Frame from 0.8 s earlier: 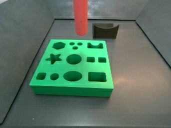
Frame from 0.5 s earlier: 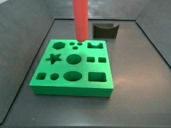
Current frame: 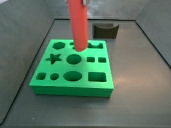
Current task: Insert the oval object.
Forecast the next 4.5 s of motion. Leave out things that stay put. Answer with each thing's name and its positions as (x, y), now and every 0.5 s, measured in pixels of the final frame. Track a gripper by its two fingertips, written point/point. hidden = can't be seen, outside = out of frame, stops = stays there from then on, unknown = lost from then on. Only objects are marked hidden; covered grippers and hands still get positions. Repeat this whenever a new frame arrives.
red oval peg: (78, 22) (75, 29) (72, 35) (69, 43) (64, 51) (63, 52) (72, 51) (71, 56) (71, 61) (71, 64)
gripper: (84, 3)/(70, 2) (80, 15)/(68, 11) (74, 25)/(68, 19) (67, 34)/(67, 26) (58, 45)/(64, 36) (58, 46)/(65, 37) (68, 45)/(72, 36) (59, 50)/(63, 41) (65, 59)/(69, 49) (69, 64)/(72, 55)

